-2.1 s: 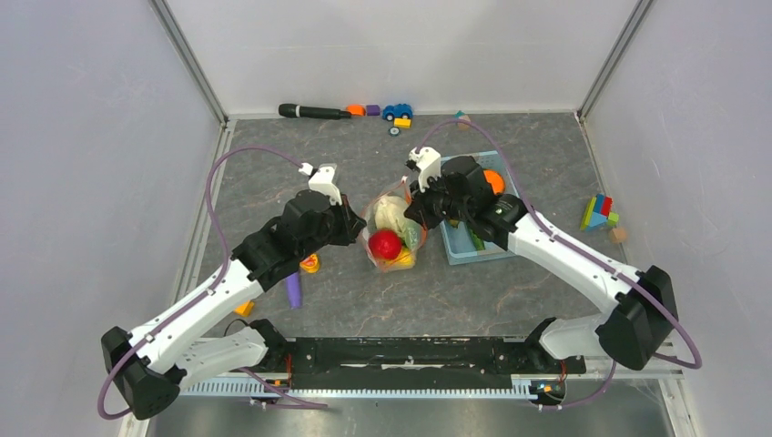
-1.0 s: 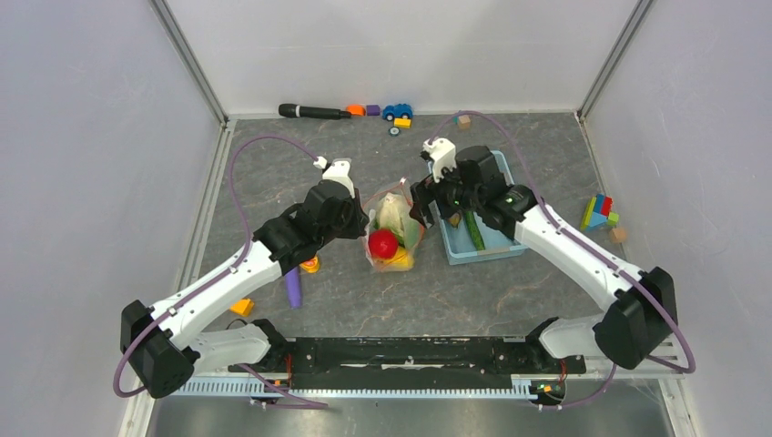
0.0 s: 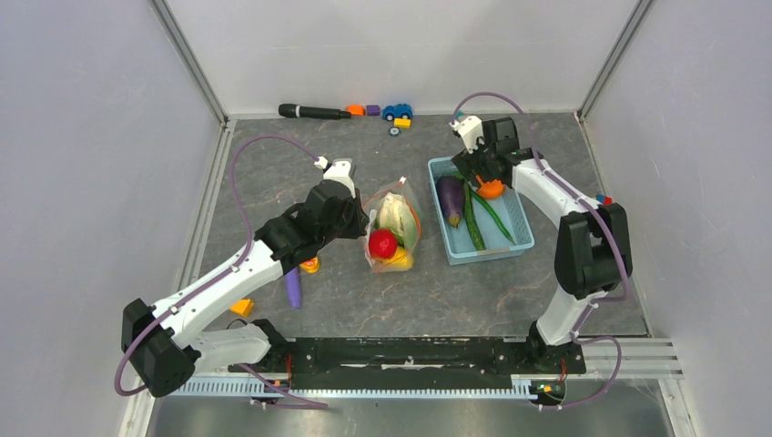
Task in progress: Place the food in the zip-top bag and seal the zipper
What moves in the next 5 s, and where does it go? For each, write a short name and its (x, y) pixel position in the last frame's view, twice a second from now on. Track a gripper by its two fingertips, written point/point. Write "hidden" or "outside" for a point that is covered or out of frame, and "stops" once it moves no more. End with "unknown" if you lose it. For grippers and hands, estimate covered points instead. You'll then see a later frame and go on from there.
orange fruit: (490, 187) (491, 187) (497, 190) (503, 199) (510, 181) (442, 175) (411, 208) (403, 227) (401, 245) (401, 254) (400, 254)
robot's right gripper: (473, 179)/(495, 161) (476, 184)/(494, 169) (480, 185)/(499, 171) (490, 196)/(508, 185) (498, 172)/(511, 167) (434, 176)/(443, 163) (379, 228)/(382, 211) (395, 236)/(402, 218) (402, 225)/(420, 189) (456, 168)/(488, 159) (459, 183)/(481, 181)

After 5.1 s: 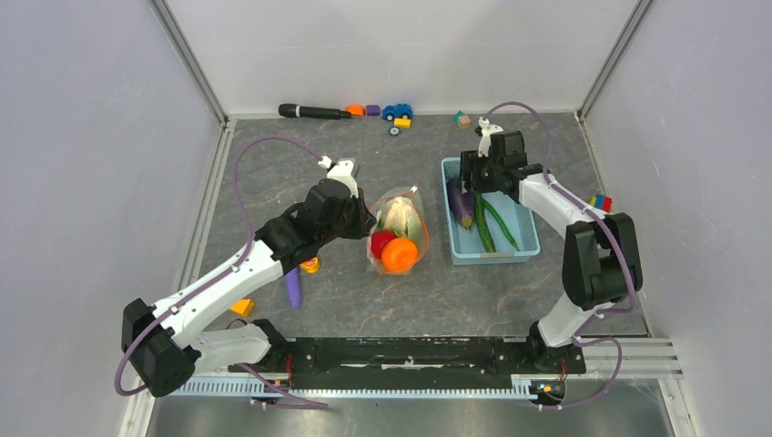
purple eggplant: (461, 203) (460, 201) (458, 198) (458, 198) (457, 196) (456, 194) (460, 181) (441, 177) (402, 208) (399, 222) (404, 220)
robot's right gripper: (458, 185)/(479, 184) (453, 188)/(472, 186) (457, 185)/(471, 183) (461, 179)/(477, 177) (453, 191)/(471, 188) (448, 193)/(469, 190) (458, 179)/(479, 176) (441, 178)/(459, 163) (401, 228)/(406, 198) (396, 238)/(400, 210) (404, 241)/(411, 216)

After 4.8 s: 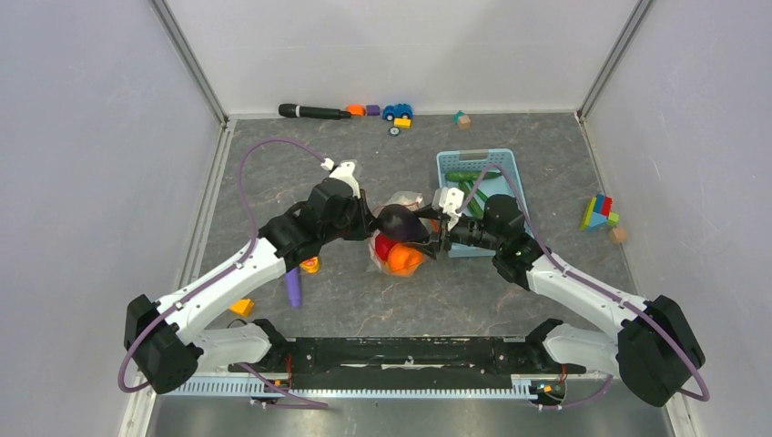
clear zip-top bag: (401, 234) (401, 227) (399, 231) (392, 234) (394, 230) (396, 226) (394, 226) (393, 226) (401, 217) stops
orange fruit: (405, 257) (409, 246) (409, 249) (407, 248) (408, 246) (407, 244) (404, 246) (404, 248) (416, 241) stops
purple eggplant: (404, 226) (403, 209) (408, 212) (411, 210) (410, 209) (411, 212) (409, 215) (410, 216) (407, 211) (394, 213) (386, 220)
pale green cabbage: (407, 220) hidden hidden hidden (396, 221) (396, 219) (395, 220) (395, 219) (404, 207) stops
yellow fruit: hidden (398, 258) (386, 260) (376, 261) (379, 262) (380, 262) (377, 262) (377, 262) (403, 256) (414, 254) (413, 255)
robot's left gripper: (379, 223)/(379, 223) (382, 216)/(382, 216) (392, 213)/(392, 213) (404, 215)/(404, 215) (401, 212)/(401, 212) (390, 211)/(390, 211) (388, 211)/(388, 211) (387, 212)/(387, 212) (380, 207)/(380, 207) (364, 210)/(369, 210) (364, 184)/(387, 188)
robot's right gripper: (403, 240)/(410, 215) (402, 226)/(413, 203) (408, 231)/(421, 209) (400, 210)/(423, 202) (404, 205)/(427, 198) (387, 197)/(415, 176) (398, 195)/(428, 175) (426, 217)/(443, 208) (424, 201)/(424, 201) (422, 200)/(422, 200) (415, 203)/(415, 203)

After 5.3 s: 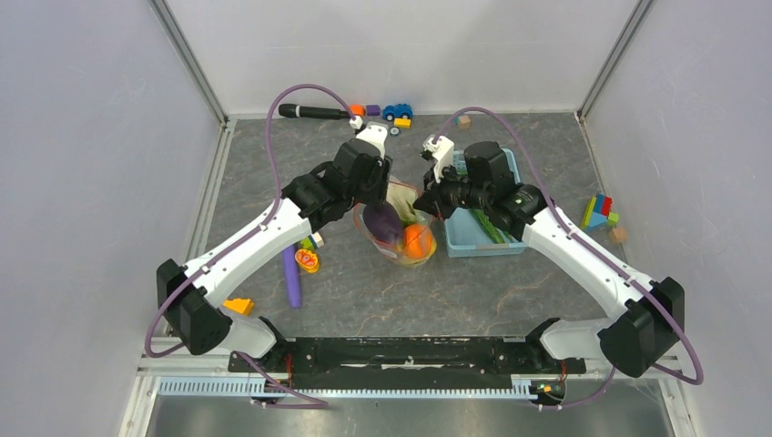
long green cucumber: (482, 212) (482, 212) (482, 212) (482, 212) (482, 213) (480, 214) (481, 209) (466, 177) (415, 174) (406, 188) (400, 198)
pale green cabbage: (404, 206) (398, 202) (392, 203) stops
robot's left gripper: (369, 183)/(386, 187) (372, 183)/(372, 183) (368, 185)/(368, 185) stops
robot's right gripper: (414, 204)/(414, 204) (406, 211)/(422, 182) (443, 175)/(470, 150) (465, 197)/(488, 188) (467, 212)/(483, 205) (470, 212)/(483, 206) (472, 207)/(479, 203) (459, 168)/(467, 163) (408, 181)/(412, 168) (397, 201)/(401, 191) (398, 202)/(403, 192)

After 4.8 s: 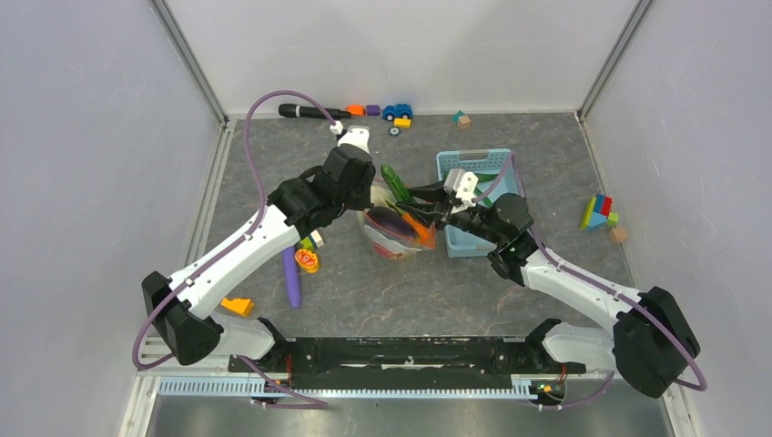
long green cucumber: (402, 194) (399, 201) (399, 203) (400, 204) (401, 204) (417, 200) (416, 205) (409, 209) (412, 208) (425, 204) (429, 206)
robot's right gripper: (397, 200)/(402, 190) (397, 211)/(405, 193) (385, 203)/(394, 180) (372, 196)/(376, 184) (373, 193)/(376, 183) (407, 181)/(414, 173) (401, 197)/(406, 188) (385, 196)/(389, 187) (388, 195)/(392, 186) (401, 191)/(407, 183) (435, 181)/(444, 178)

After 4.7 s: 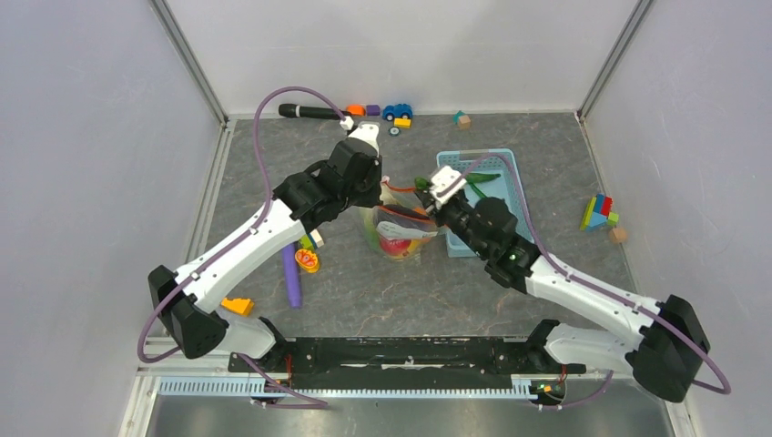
orange fruit: (416, 218) (413, 224) (413, 226) hidden hidden hidden hidden hidden hidden (404, 231) (404, 230)
purple eggplant: (403, 217) (399, 225) (398, 229) (397, 229) (396, 227) (393, 224) (391, 225) (390, 229) (393, 231) (396, 235) (398, 235)
long green cucumber: (429, 203) (429, 208) (420, 214) (408, 218) hidden hidden hidden hidden hidden (413, 227) (414, 227)
red round fruit: (396, 241) (386, 247) (379, 248) (376, 245) stops
yellow fruit: (407, 247) (400, 253) (395, 254) (393, 254) (393, 253) (394, 250) (393, 248) (391, 246) hidden hidden hidden
robot's right gripper: (416, 187)/(424, 180) (437, 184)/(446, 182) (408, 200)/(416, 194) (384, 204)/(389, 196) (382, 200)/(388, 192) (385, 191)/(391, 183) (390, 205)/(396, 196) (379, 201)/(384, 193) (387, 210)/(400, 191) (399, 206)/(420, 182) (417, 233)/(432, 203)

